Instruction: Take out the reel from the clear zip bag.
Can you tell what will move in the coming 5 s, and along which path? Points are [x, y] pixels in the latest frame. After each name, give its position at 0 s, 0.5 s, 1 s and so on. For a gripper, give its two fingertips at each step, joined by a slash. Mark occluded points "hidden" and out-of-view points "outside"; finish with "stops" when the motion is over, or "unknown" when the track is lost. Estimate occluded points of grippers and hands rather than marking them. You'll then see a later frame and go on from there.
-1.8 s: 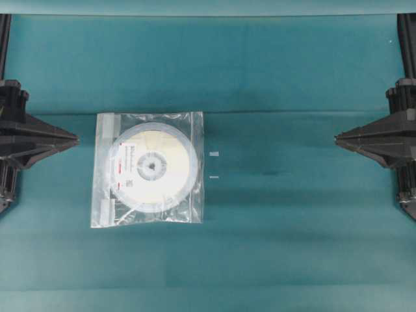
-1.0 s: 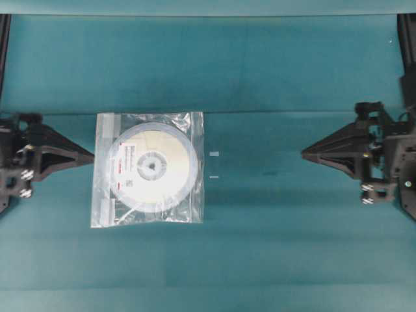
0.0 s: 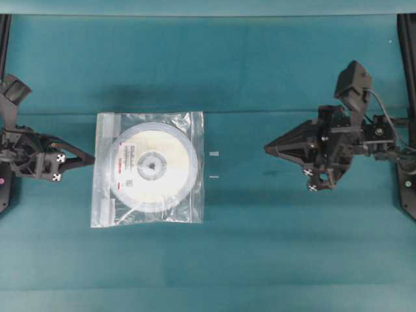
left gripper: [95, 159]/[94, 161] [97, 163]/[96, 166] [99, 167]/[98, 170] [107, 167]/[106, 170] [111, 165]/[110, 168] [108, 164]/[108, 167] [108, 164]/[107, 167] [107, 165]/[106, 168] stops
right gripper: [264, 147]/[265, 151] [264, 141]/[261, 149] [263, 135]/[258, 148] [263, 134]/[256, 148] [265, 137]/[258, 150] [262, 146]/[252, 157] [229, 153]/[224, 159] [206, 156]/[202, 161] [195, 158]/[192, 163] [188, 160]/[185, 164] [183, 160]/[179, 166]

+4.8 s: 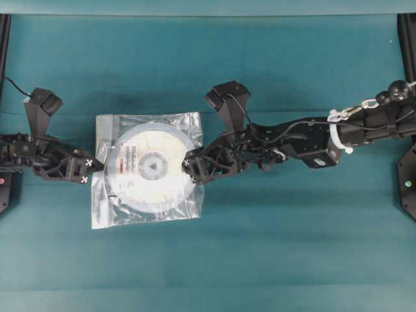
white component reel: [153, 167] [151, 167] [149, 168] [149, 168] [153, 169] [157, 169] [173, 169] [197, 169] [218, 169] [230, 171] [244, 172]
right gripper: [185, 161]/[181, 166] [180, 160]/[176, 165] [175, 160]/[171, 165] [174, 160]/[171, 164] [179, 159]/[179, 163] [185, 159]/[186, 163] [203, 159]/[205, 163] [229, 159]/[230, 165] [252, 160]/[252, 167] [265, 163]/[264, 168] [280, 165]/[278, 169]

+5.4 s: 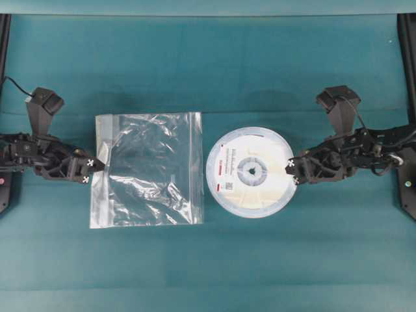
white component reel: [252, 172] [261, 172] [261, 172] [261, 172] [256, 170] stops
left gripper: [105, 165]/[105, 168] [105, 165]/[105, 168] [105, 165]/[105, 168] [107, 164]/[107, 167] [111, 166]/[110, 168] [119, 168]/[118, 171] [104, 157]/[107, 172] [90, 147]/[95, 172] [88, 142]/[92, 173] [83, 137]/[84, 171] [80, 134]/[81, 169]
right gripper: [287, 166]/[285, 170] [295, 165]/[294, 168] [295, 165]/[293, 168] [287, 168]/[289, 172] [282, 163]/[284, 167] [288, 167]/[290, 171] [295, 151]/[291, 162] [301, 135]/[292, 152] [309, 126]/[303, 153] [321, 120]/[317, 150] [327, 117]/[323, 150]

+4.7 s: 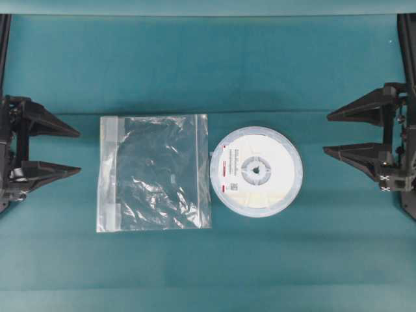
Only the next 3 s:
right gripper: [326, 117]/[322, 149] [328, 118]/[324, 150] [330, 118]/[326, 152] [330, 118]/[326, 152] [330, 118]/[326, 152] [336, 114]/[332, 149] [342, 110]/[337, 146]

